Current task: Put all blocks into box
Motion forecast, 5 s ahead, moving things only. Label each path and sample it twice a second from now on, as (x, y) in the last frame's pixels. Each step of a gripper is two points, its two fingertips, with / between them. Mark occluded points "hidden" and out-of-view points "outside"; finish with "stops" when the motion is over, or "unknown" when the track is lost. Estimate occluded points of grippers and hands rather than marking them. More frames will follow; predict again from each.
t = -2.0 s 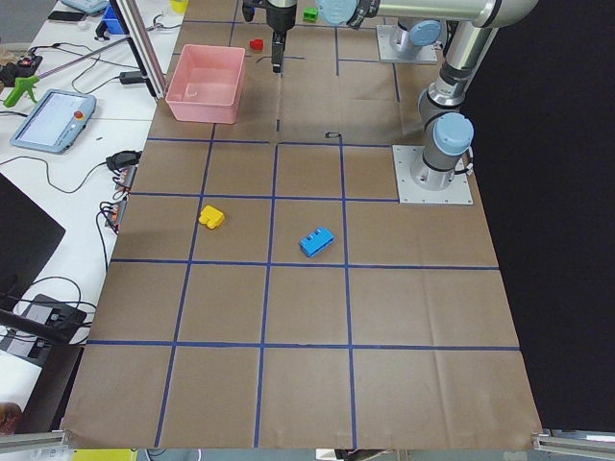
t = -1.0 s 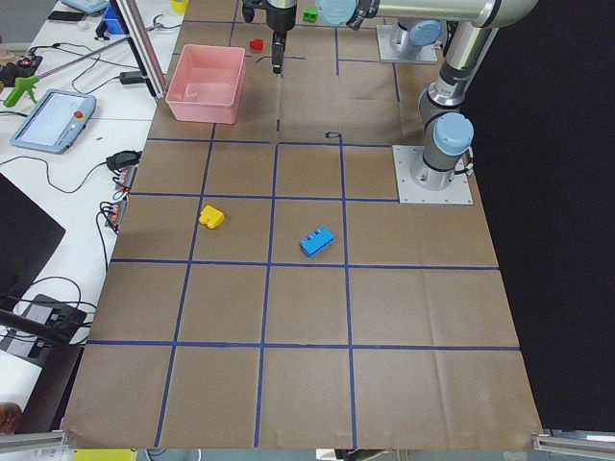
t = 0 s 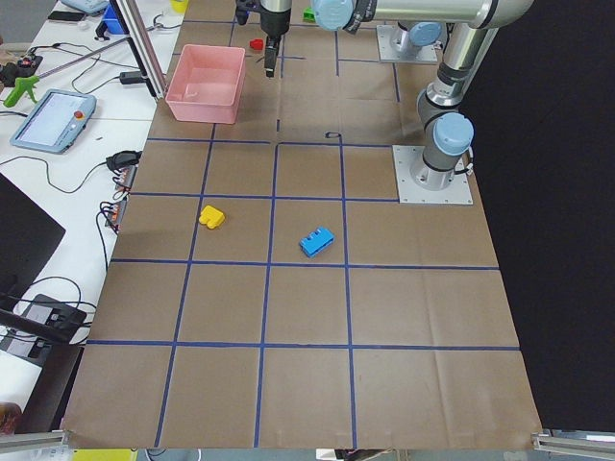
robot's left gripper: (270, 77)/(274, 57) (259, 103)/(264, 81) (270, 131)/(269, 107) (296, 177)/(284, 151) (326, 203)/(303, 180) (334, 206)/(308, 187) (334, 220)/(310, 202) (333, 235)/(311, 218) (330, 253)/(309, 236) (326, 254)/(305, 237) (324, 252)/(304, 234)
robot's right gripper: (289, 1)/outside (291, 4)/outside (293, 0)/outside outside outside (305, 8)/outside (308, 9)/outside (308, 12)/(310, 2) (308, 14)/(311, 4) (311, 18)/(314, 7) (311, 19)/(314, 8)

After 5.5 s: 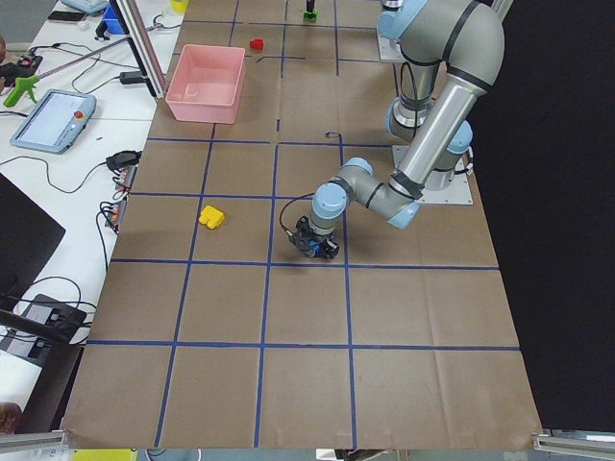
blue block: (316, 243) (316, 244) (292, 216) (267, 188) (243, 160) (224, 130) (216, 109) (213, 94) (210, 86) (206, 97) (206, 98)
green block: (310, 14) (308, 2) (288, 8) (268, 15) (249, 21) hidden hidden hidden (228, 85) stops
robot's left gripper: (324, 255)/(304, 238) (322, 256)/(304, 240) (315, 253)/(301, 241) (283, 233)/(271, 219) (240, 175)/(233, 158) (218, 137)/(217, 121) (202, 120)/(204, 105) (200, 102)/(202, 89) (210, 89)/(209, 77) (200, 84)/(197, 66) (191, 101)/(190, 82)
robot's right gripper: (311, 18)/(313, 11) (309, 6)/outside outside outside (251, 23)/(251, 18) (232, 47)/(232, 44) (218, 44)/(216, 40) (216, 36)/(214, 30) (235, 8)/outside (259, 0)/outside (268, 21)/(267, 9)

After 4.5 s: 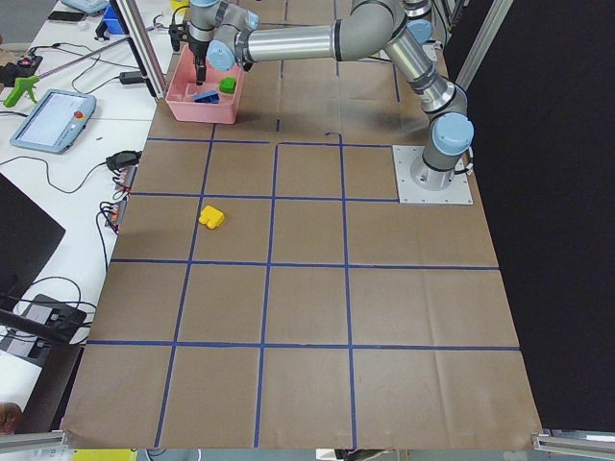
yellow block: (211, 217) (211, 217) (211, 217) (211, 217) (212, 218) (212, 218) (210, 216) (207, 215) (205, 213) (204, 175) (203, 135)
red block: hidden hidden hidden (257, 44) (257, 44) (257, 44) (251, 34) (245, 23) (239, 12) (236, 33) (233, 56)
robot's left gripper: (199, 85)/(196, 66) (190, 104)/(189, 84) (193, 152)/(196, 130) (202, 204)/(212, 180) (198, 223)/(214, 203) (203, 225)/(219, 206) (208, 226)/(222, 210) (210, 230)/(221, 217) (199, 223)/(211, 210) (196, 186)/(202, 171) (203, 134)/(203, 120)
robot's right gripper: (260, 2)/outside (268, 23)/(268, 10) (268, 38)/(270, 26) (263, 46)/(266, 34) (262, 49)/(265, 38) (263, 50)/(265, 43) (259, 40)/(260, 36) (259, 16)/(260, 11) (246, 18)/(248, 15) (230, 46)/(232, 44) (227, 51)/(231, 48)

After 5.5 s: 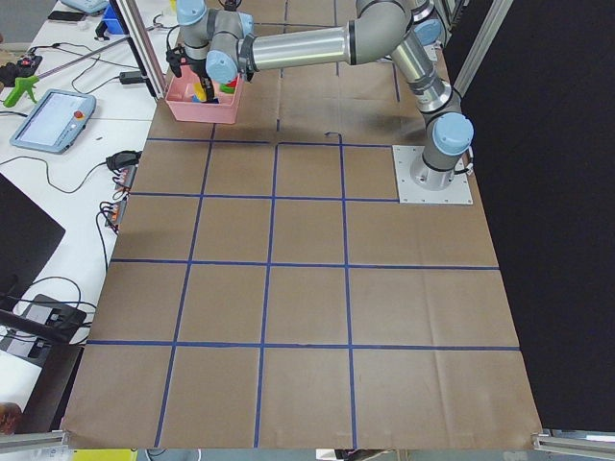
robot's left gripper: (210, 101)/(206, 88) (213, 90)/(206, 78) (204, 87)/(196, 69) (192, 93)/(188, 72) (201, 98)/(202, 77) (241, 92)/(242, 72) (271, 75)/(273, 55) (280, 70)/(283, 51) (278, 78)/(280, 58) stops
robot's right gripper: (229, 35)/(232, 28) (254, 11)/(255, 1) (281, 9)/outside (305, 7)/outside outside outside outside outside outside stops

